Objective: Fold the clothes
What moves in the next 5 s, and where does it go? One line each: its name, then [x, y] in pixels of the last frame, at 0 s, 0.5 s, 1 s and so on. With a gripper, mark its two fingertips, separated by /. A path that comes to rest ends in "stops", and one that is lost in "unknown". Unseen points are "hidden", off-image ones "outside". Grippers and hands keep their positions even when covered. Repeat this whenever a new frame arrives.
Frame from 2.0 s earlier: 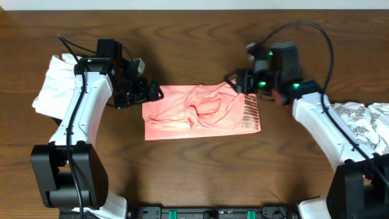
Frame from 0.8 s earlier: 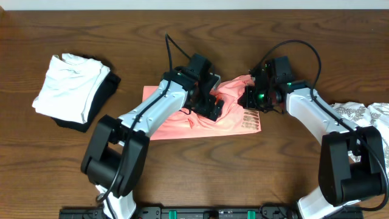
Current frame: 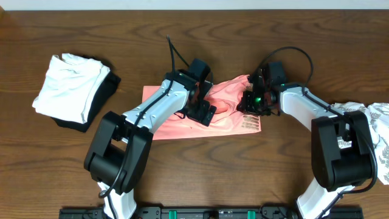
pink t-shirt: [202, 110] [202, 110] [202, 110] [202, 110] [204, 110] [197, 110] [163, 106] [143, 104] [159, 103] [175, 105] [184, 107]
robot's left gripper: [186, 110]/[209, 121] [162, 93]/[189, 101] [137, 100]/[161, 97] [143, 112]/[166, 107] [158, 119]/[167, 116] [161, 120]/[161, 120] [119, 107]/[120, 106] [110, 102]/[111, 102] [155, 92]/[156, 92] [180, 99]/[180, 99] [189, 104]/[193, 105]
robot's right gripper: [237, 108]/[240, 109] [244, 87]/[251, 87] [253, 93]/[260, 93] stops

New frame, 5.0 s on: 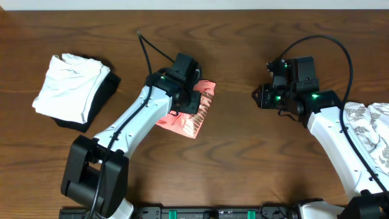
robot's left gripper: [189, 104]/[193, 105] [203, 114]/[211, 117] [175, 89]/[184, 92] [172, 89]/[181, 90] [195, 101]/[204, 103] [203, 101]/[218, 106] [210, 77]/[226, 85] [210, 68]/[224, 70] [214, 102]/[226, 100] [219, 102]/[230, 99] [188, 78]/[203, 74]

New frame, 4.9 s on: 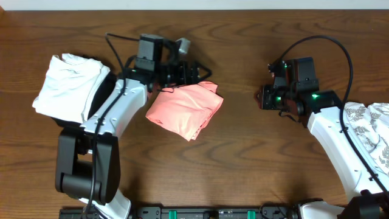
robot's left gripper: [196, 75]/[210, 72] [172, 103]/[187, 94] [177, 92]/[193, 83] [161, 105]/[180, 92] [151, 119]/[173, 105] [151, 119]/[172, 106] [150, 107]/[171, 96] [142, 119]/[164, 105] [137, 119]/[158, 104] [139, 119]/[159, 104] [138, 114]/[159, 99]
robot's right gripper: [255, 95]/[262, 96] [255, 96]/[262, 96] [254, 95]/[262, 96] [238, 84]/[239, 84] [204, 87]/[204, 87] [206, 98]/[206, 98] [200, 114]/[200, 114] [205, 109]/[205, 109] [198, 99]/[199, 98] [190, 108]/[191, 107] [204, 94]/[205, 94]

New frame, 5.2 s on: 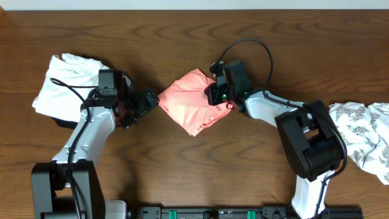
pink t-shirt: [195, 102] [195, 102] [195, 102] [194, 103] [188, 105] [182, 108] stops
robot's left gripper: [138, 114]/[159, 100] [138, 116]/[159, 101] [138, 118]/[159, 103] [138, 117]/[159, 103] [138, 115]/[159, 100] [140, 114]/[160, 101] [150, 113]/[168, 100] [152, 116]/[171, 103] [153, 115]/[171, 103] stops
robot's right gripper: [205, 91]/[206, 91] [219, 63]/[219, 63] [226, 79]/[227, 79] [219, 98]/[219, 98] [207, 111]/[207, 111] [214, 106]/[214, 106] [213, 105]/[213, 105] [206, 87]/[206, 87] [190, 98]/[190, 98] [192, 105]/[192, 105] [191, 106]/[191, 106]

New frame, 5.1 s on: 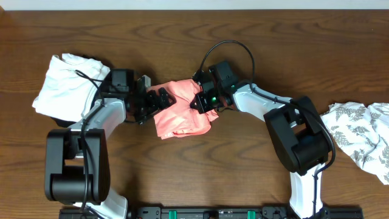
pink t-shirt: [182, 108] [182, 108] [175, 105] [168, 103] [155, 96] [124, 80] [101, 72] [89, 71] [77, 73] [73, 77] [71, 81]
robot's left gripper: [157, 112]/[175, 102] [159, 113]/[174, 105] [164, 111]/[165, 111] [159, 111]/[159, 111] [138, 94]/[139, 94] [114, 69]/[114, 69] [75, 71]/[76, 71] [72, 62]/[72, 62] [51, 72]/[51, 72] [44, 85]/[46, 84] [39, 99]/[55, 88]
robot's right gripper: [191, 106]/[191, 106] [191, 106]/[191, 106] [191, 107]/[191, 107] [199, 94]/[199, 94] [223, 73]/[223, 73] [226, 75]/[226, 75] [228, 77]/[228, 77] [230, 78]/[230, 78] stops

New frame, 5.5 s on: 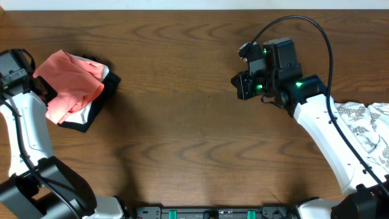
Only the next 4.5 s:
robot's left gripper: [27, 107]/[42, 96] [1, 101]/[25, 89] [32, 109]/[54, 103] [21, 89]/[46, 83] [56, 76]/[79, 76] [68, 75]/[91, 78] [60, 60]/[94, 62] [87, 71]/[119, 66] [81, 82]/[117, 78] [87, 119]/[123, 114]
robot's right gripper: [232, 81]/[232, 81] [233, 85]/[233, 85] [233, 86]/[233, 86] [233, 85]/[233, 85] [233, 85]/[233, 85] [233, 86]/[234, 85] [228, 73]/[245, 68] [258, 65]/[289, 62] [282, 83]/[318, 83] [284, 122]/[319, 122]

